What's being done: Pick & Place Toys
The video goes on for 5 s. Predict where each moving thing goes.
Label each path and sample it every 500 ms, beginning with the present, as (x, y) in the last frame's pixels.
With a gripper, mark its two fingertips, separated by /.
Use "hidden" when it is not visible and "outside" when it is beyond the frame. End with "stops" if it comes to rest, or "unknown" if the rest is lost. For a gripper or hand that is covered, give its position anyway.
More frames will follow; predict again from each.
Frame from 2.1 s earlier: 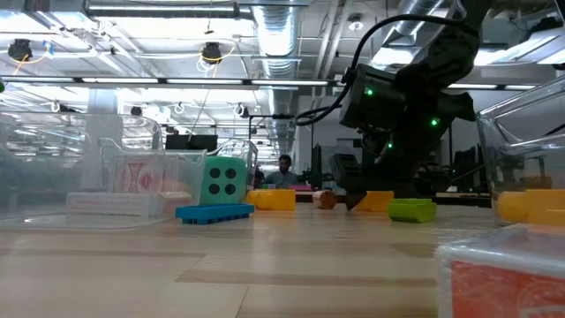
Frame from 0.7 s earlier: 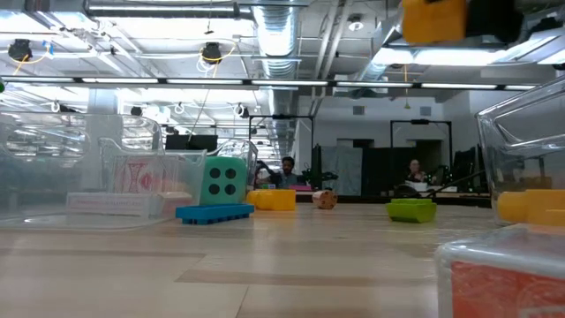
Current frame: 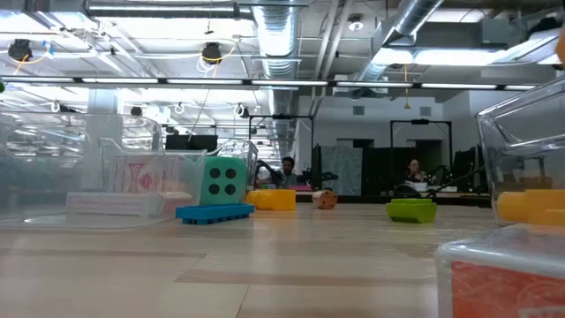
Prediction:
orange toy block: (561, 46) hidden (555, 76) (549, 97) (549, 178) stops
robot's right gripper: outside outside outside outside outside (540, 48)/(524, 92) (414, 59)/(436, 89) (346, 121)/(378, 136) (309, 173)/(345, 177) (312, 195)/(347, 196) (321, 198)/(340, 199)

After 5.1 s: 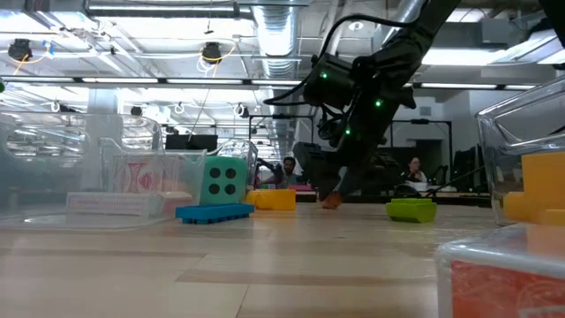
brown wooden toy: (330, 200) (370, 151) (410, 102) hidden hidden hidden hidden hidden hidden hidden hidden
robot's right gripper: (324, 198)/(338, 198) (324, 188)/(336, 188) (365, 110)/(374, 114) (522, 31)/(520, 47) outside outside outside outside outside (460, 15)/(460, 34) (414, 63)/(408, 79)

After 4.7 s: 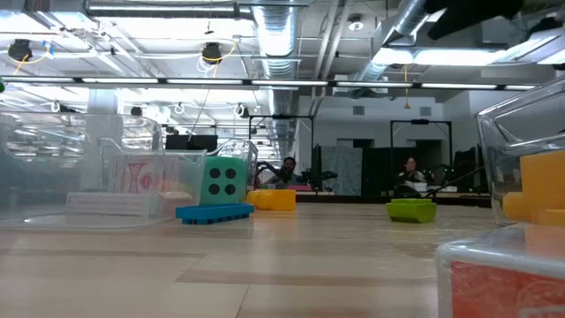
robot's right gripper: (426, 13)/(430, 36) (414, 83)/(393, 93) (430, 161)/(387, 151) (402, 156)/(368, 147) (395, 139)/(373, 130) (421, 158)/(381, 149) (428, 185)/(389, 174) (390, 148)/(360, 143) (429, 195)/(391, 184) (431, 219)/(395, 204) (413, 219)/(397, 212)

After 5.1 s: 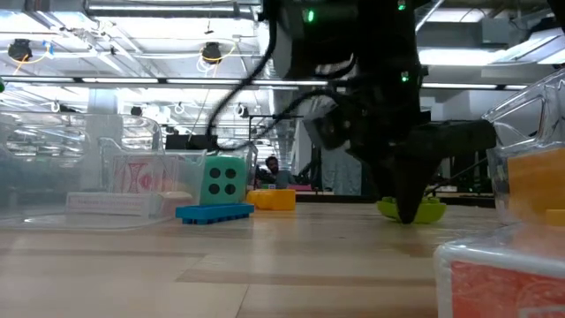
orange toy block: (539, 182) (539, 182) (539, 182) (539, 182) (539, 182) (539, 182) (539, 182) (553, 178) (559, 177) stops
lime green toy block: (411, 210) (425, 64) (512, 60) hidden hidden hidden hidden hidden hidden hidden hidden
robot's right gripper: (408, 216)/(393, 209) (403, 67)/(395, 67) (515, 22)/(509, 26) (529, 71)/(533, 71) (483, 80)/(502, 73) (468, 105)/(469, 104) (470, 116)/(470, 116) (483, 142)/(483, 142) (493, 138)/(493, 138) (431, 68)/(431, 68) outside/(384, 30)

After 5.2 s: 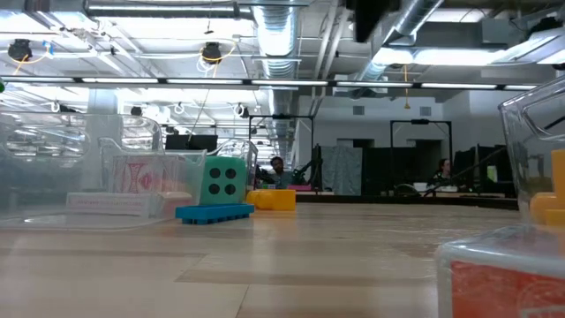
yellow toy block: (557, 220) (557, 220) (557, 220) (557, 220) (557, 220) (557, 220) (532, 212) (440, 110) hidden hidden hidden
robot's right gripper: outside/(370, 41) (439, 76)/(411, 104) (516, 134)/(469, 140) outside/(553, 183) outside/(546, 204) outside outside/(558, 240) (419, 140)/(408, 136) outside outside outside

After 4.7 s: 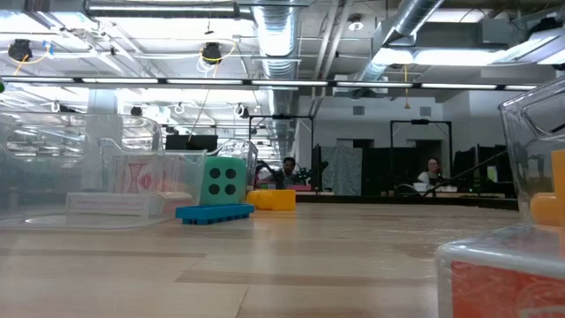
robot's left gripper: outside outside outside outside outside outside outside outside (320, 44)/(333, 48) (286, 148)/(294, 149) (267, 166)/(269, 159)

